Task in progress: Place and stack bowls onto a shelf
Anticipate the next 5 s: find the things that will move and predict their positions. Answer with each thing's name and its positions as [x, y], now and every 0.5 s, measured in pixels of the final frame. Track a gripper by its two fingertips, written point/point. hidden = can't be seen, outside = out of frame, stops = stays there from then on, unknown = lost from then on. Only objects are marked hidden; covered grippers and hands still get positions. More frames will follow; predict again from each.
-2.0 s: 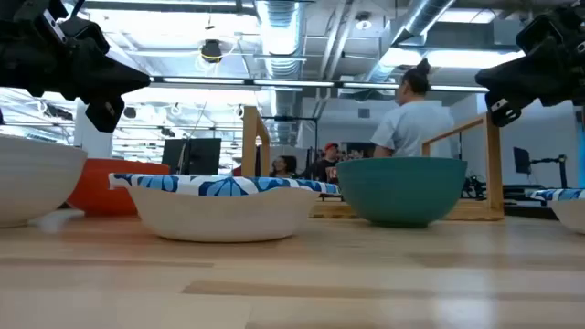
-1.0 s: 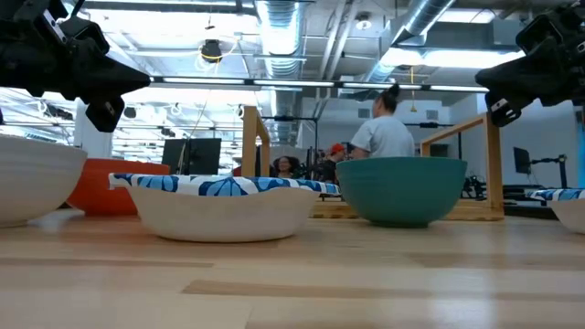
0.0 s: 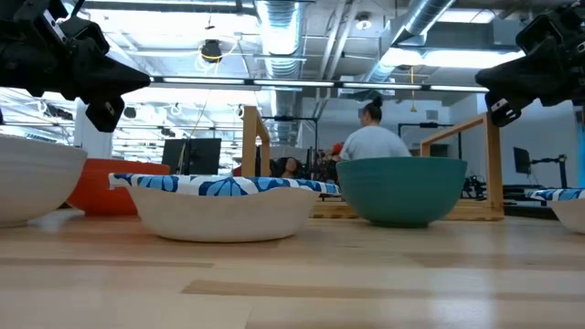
red bowl: [116, 186] [116, 186] [116, 186] [116, 186] [116, 186] [116, 186] [116, 186] [115, 186] [124, 164] [204, 66] [304, 58]
robot's left gripper: [148, 84]/[148, 84] [148, 84]/[148, 84] [160, 51]/[160, 51] [180, 53]/[182, 46] [119, 109]/[106, 99] [124, 158]/[109, 155] [132, 162]/[122, 163] [121, 170]/[116, 172] [116, 153]/[116, 153] [196, 2]/[196, 2] [316, 27]/[316, 27]

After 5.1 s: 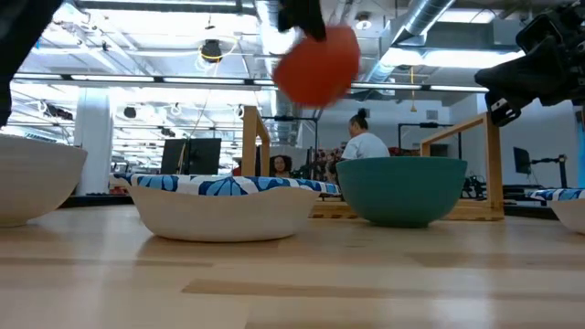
red bowl: [317, 67] [324, 160] [308, 179] [300, 188] stops
robot's left gripper: [325, 46]/[325, 46] [325, 161]/[325, 161] [305, 182]/[305, 182] [304, 183]/[305, 184] [312, 148]/[318, 146] [364, 19]/[371, 2] outside outside outside outside outside
robot's right gripper: [478, 80]/[474, 84] [478, 81]/[474, 84] [478, 81]/[474, 84] [477, 81]/[474, 84] [477, 81]/[474, 84] [477, 81]/[474, 84] [475, 47]/[472, 52] outside [551, 25]/[555, 56] [569, 162]/outside outside

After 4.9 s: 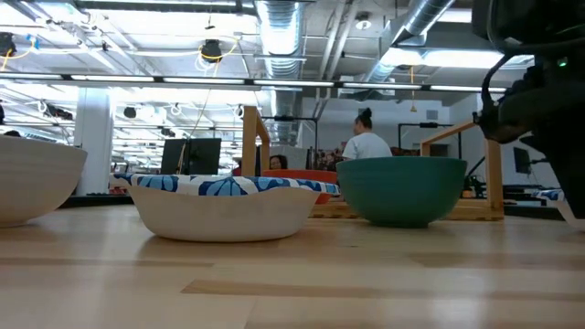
blue-patterned paper bowl: [578, 210] [565, 185] [503, 50] [396, 116] [393, 174] [390, 194] [389, 199] stops
teal bowl: [401, 191] [400, 191] [386, 190] stops
robot's right gripper: outside [573, 158]/[574, 159] outside [382, 108]/[382, 108] [387, 175]/[387, 175] [381, 182]/[381, 180] [387, 183]/[389, 176] [383, 150]/[386, 147] [386, 50]/[398, 75] [430, 121]/[461, 130] [432, 178]/[463, 178]

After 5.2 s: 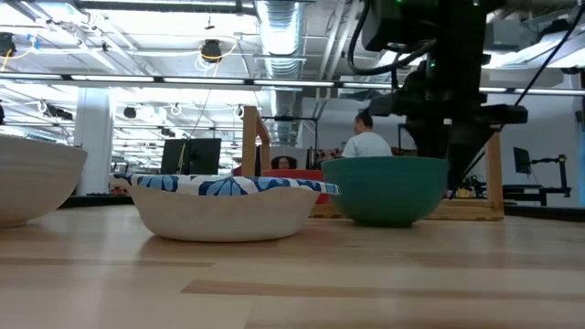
teal bowl: [385, 190] [382, 104] [358, 123] [331, 148] [305, 174] [301, 178] stops
robot's right gripper: [436, 182]/[455, 181] [420, 114]/[422, 114] [363, 110]/[364, 111] [345, 147]/[346, 147] [332, 158]/[338, 160] [331, 155]/[347, 160] [332, 145]/[337, 147] [333, 146]/[333, 146] [330, 159]/[330, 159] [337, 135]/[337, 135] [348, 57]/[349, 58]

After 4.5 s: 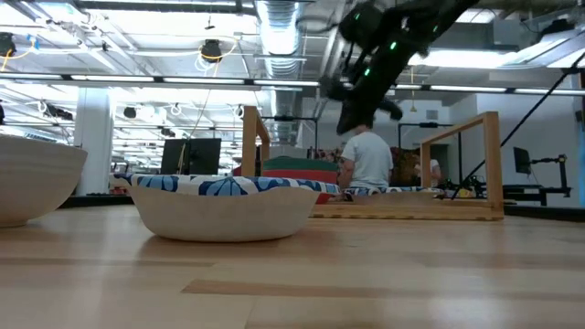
blue-gray bowl: hidden hidden hidden hidden hidden hidden hidden hidden [374, 57] [317, 104] [305, 130]
robot's right gripper: [339, 131]/[339, 131] [348, 50]/[350, 52] [344, 1]/[345, 6] outside/[400, 8] outside outside outside outside [376, 88]/[377, 89] [344, 120]/[345, 121] [336, 131]/[337, 131]

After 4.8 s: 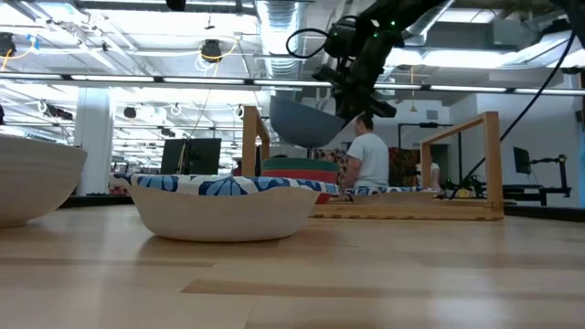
blue-gray bowl: [305, 123] [304, 140] [303, 156] [303, 166] [303, 166] [303, 166] [303, 166] [300, 169] stops
robot's right gripper: [335, 130]/[336, 131] [334, 148]/[335, 149] [330, 148]/[335, 150] [328, 135]/[345, 143] [328, 110]/[336, 116] [322, 131]/[322, 132] [324, 140]/[324, 140] [331, 147]/[331, 147] [332, 149]/[332, 150] [335, 153]/[336, 153] [334, 148]/[334, 148]

